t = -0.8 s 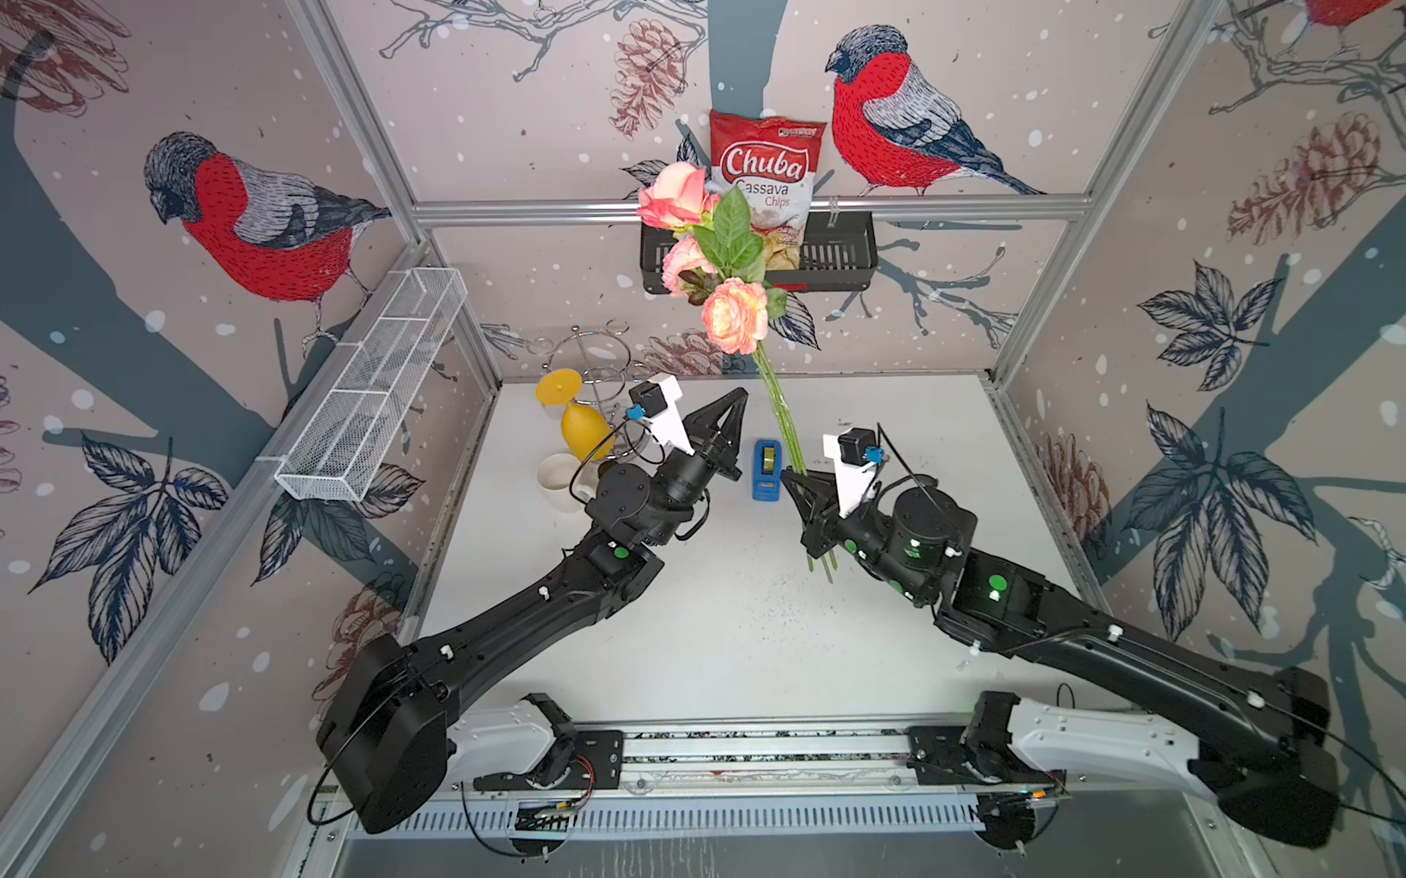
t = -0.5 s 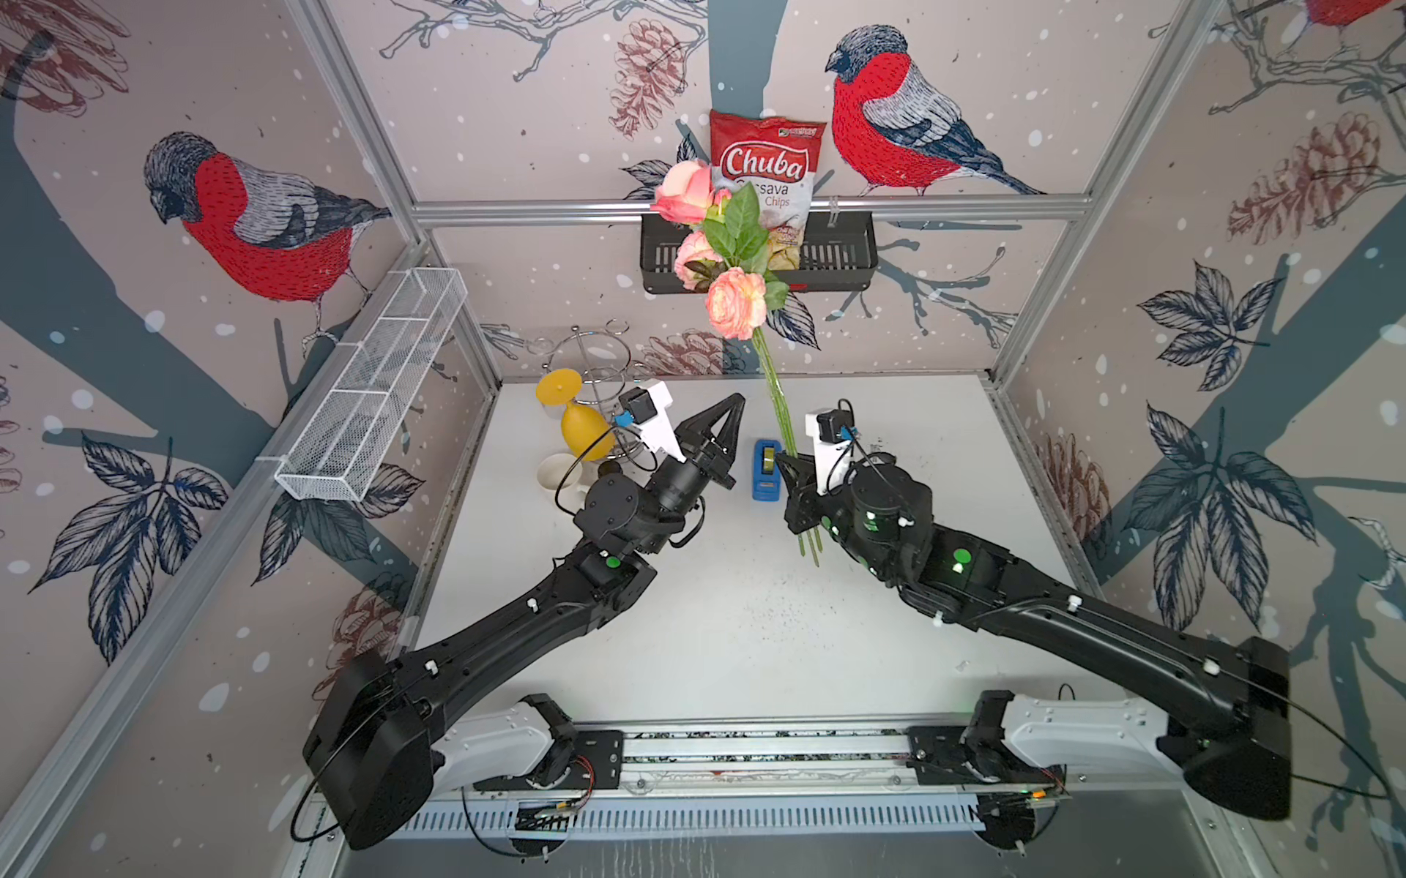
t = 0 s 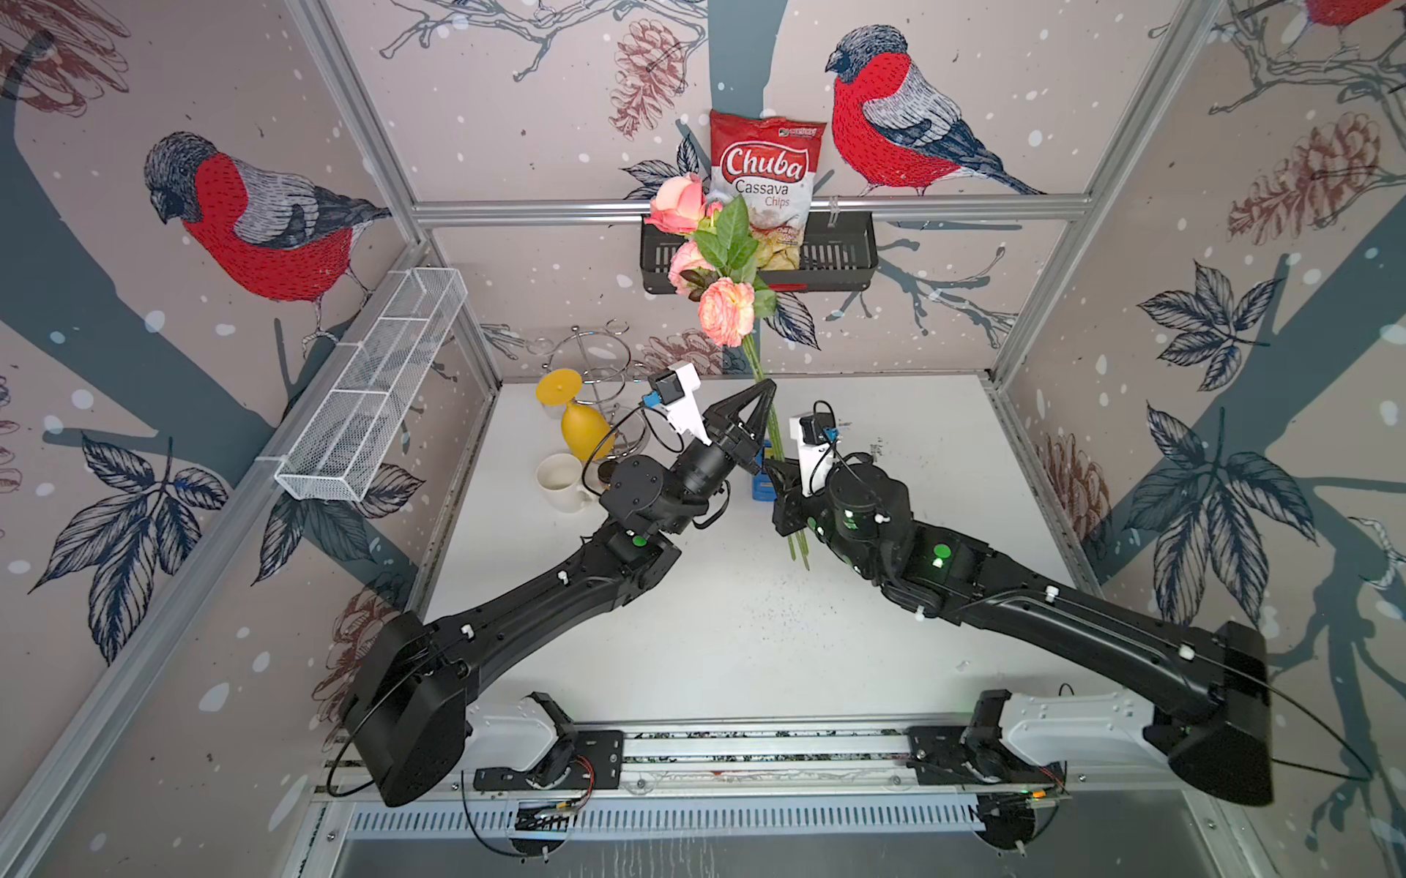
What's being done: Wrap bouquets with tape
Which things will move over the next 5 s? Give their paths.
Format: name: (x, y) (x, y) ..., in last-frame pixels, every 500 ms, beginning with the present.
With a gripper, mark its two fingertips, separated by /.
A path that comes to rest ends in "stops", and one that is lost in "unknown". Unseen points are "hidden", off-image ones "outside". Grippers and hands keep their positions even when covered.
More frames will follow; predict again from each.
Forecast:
bouquet of pink roses: (736, 320) (780, 292) (747, 300) (730, 305) (725, 305) (719, 317) (724, 314) (737, 302) (733, 284) (734, 277) (739, 264)
robot's left gripper: (772, 383)/(773, 383) (708, 413)/(723, 414) (739, 397)/(756, 404) (731, 379)/(744, 388) (746, 385)/(757, 395) (748, 382)/(751, 383) (755, 383)/(756, 384) (764, 382)/(765, 384) (776, 388)/(776, 391) (754, 373)/(766, 397) (740, 364)/(778, 383)
robot's right gripper: (767, 461)/(771, 460) (783, 453)/(787, 452) (760, 475)/(764, 473) (756, 479)/(760, 476) (749, 474)/(753, 472) (743, 475)/(748, 473) (744, 470)/(749, 468) (755, 484)/(789, 462) (742, 488)/(764, 463) (749, 468)/(752, 466) (757, 449)/(760, 447)

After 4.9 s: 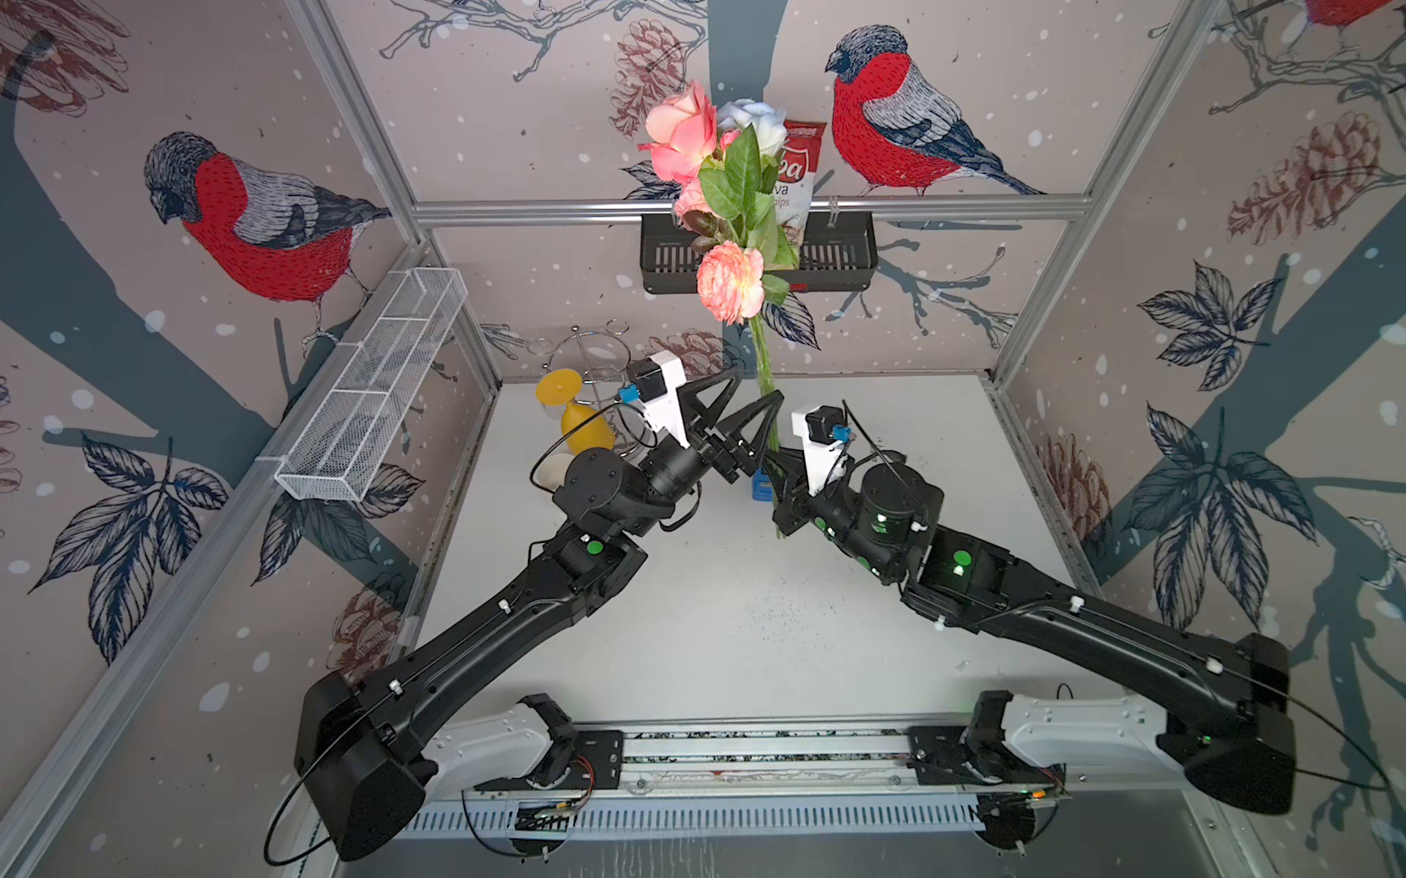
bouquet of pink roses: (743, 263) (723, 267) (720, 265) (740, 260) (757, 261) (778, 249) (840, 339) (905, 437) (882, 472) (871, 482) (870, 483)
robot's left gripper: (740, 368)/(777, 392) (742, 368)/(768, 376) (751, 370)/(756, 371) (758, 375)/(763, 377) (790, 393)/(792, 397) (754, 375)/(783, 402) (700, 406)/(740, 429) (611, 477)/(669, 484) (572, 515)/(631, 509) (544, 537)/(606, 526) (522, 543)/(581, 530)
robot's right gripper: (758, 450)/(761, 448) (753, 444)/(756, 443) (744, 439)/(748, 437) (736, 464)/(780, 441) (750, 466)/(753, 464) (763, 458)/(765, 456) (815, 464)/(818, 464) (876, 545)/(878, 545) (873, 575)/(875, 576) (857, 555)/(892, 563) (900, 478)/(956, 484)

